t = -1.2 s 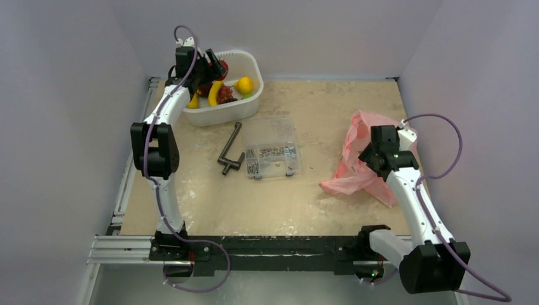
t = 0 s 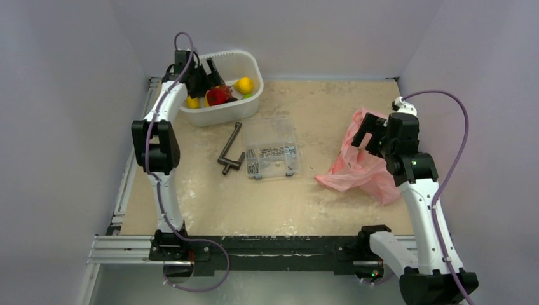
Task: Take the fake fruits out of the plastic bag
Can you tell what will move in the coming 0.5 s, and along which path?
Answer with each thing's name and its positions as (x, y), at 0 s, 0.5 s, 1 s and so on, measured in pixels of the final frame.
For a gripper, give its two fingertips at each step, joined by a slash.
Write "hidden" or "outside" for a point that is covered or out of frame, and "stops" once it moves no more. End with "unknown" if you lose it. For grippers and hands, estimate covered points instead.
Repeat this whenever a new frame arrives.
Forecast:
robot's right gripper: (357, 136)/(381, 145) (345, 136)/(370, 141)

